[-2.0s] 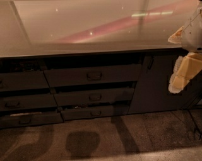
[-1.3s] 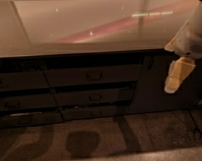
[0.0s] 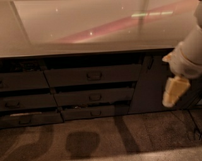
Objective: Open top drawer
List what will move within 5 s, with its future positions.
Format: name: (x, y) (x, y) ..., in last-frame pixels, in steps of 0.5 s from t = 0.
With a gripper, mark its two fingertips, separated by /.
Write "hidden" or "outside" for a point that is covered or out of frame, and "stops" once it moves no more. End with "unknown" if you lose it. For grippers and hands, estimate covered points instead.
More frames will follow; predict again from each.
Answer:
robot gripper: (163, 60)/(167, 105) (171, 63)/(172, 111) (168, 64)/(174, 110) (164, 65)/(178, 110) (160, 65)/(179, 109) (156, 64)/(181, 108) (153, 64)/(183, 106) (154, 64)/(182, 107) (154, 65)/(180, 108) (155, 66)/(177, 110) (156, 66)/(176, 106)

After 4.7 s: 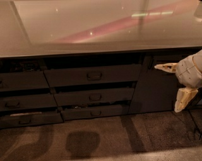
robot gripper: (155, 67)/(177, 111) (157, 65)/(176, 104) (158, 63)/(175, 97) (151, 64)/(168, 98) (138, 66)/(159, 101) (129, 68)/(153, 104) (129, 70)/(155, 107) (130, 73)/(158, 111) (132, 76)/(160, 113) (137, 75)/(162, 114) (144, 73)/(162, 114)

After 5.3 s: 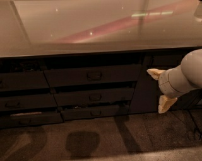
robot gripper: (147, 70)/(160, 113) (149, 71)/(161, 111) (155, 73)/(164, 105) (150, 73)/(160, 105) (144, 73)/(155, 106) (137, 74)/(150, 107) (140, 73)/(151, 106) (141, 72)/(153, 106) (139, 71)/(153, 105) (143, 69)/(155, 101) (147, 65)/(156, 96)

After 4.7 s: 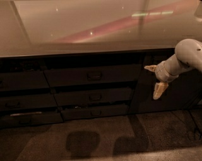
robot gripper: (145, 67)/(155, 99) (147, 64)/(156, 94) (141, 63)/(151, 92) (129, 63)/(142, 91) (125, 65)/(139, 93) (124, 68)/(139, 95) (126, 63)/(139, 90) (127, 58)/(140, 85) (129, 62)/(142, 89) (129, 68)/(142, 93) (128, 68)/(140, 93)

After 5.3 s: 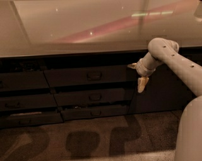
robot gripper: (128, 66)/(140, 92) (128, 65)/(140, 91) (129, 61)/(140, 87) (130, 62)/(140, 88) (130, 63)/(138, 86) (129, 63)/(135, 82) (129, 65)/(132, 76) (129, 65)/(131, 75) (129, 65)/(131, 75) (129, 66)/(132, 75) (130, 67)/(132, 75)

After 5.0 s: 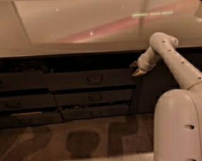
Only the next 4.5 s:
robot gripper: (130, 67)/(132, 75) (130, 68)/(133, 76) (130, 68)/(133, 76) (130, 68)/(133, 77) (130, 68)/(133, 77) (131, 69)/(133, 78) (131, 69)/(134, 79) (131, 70)/(134, 79) stops

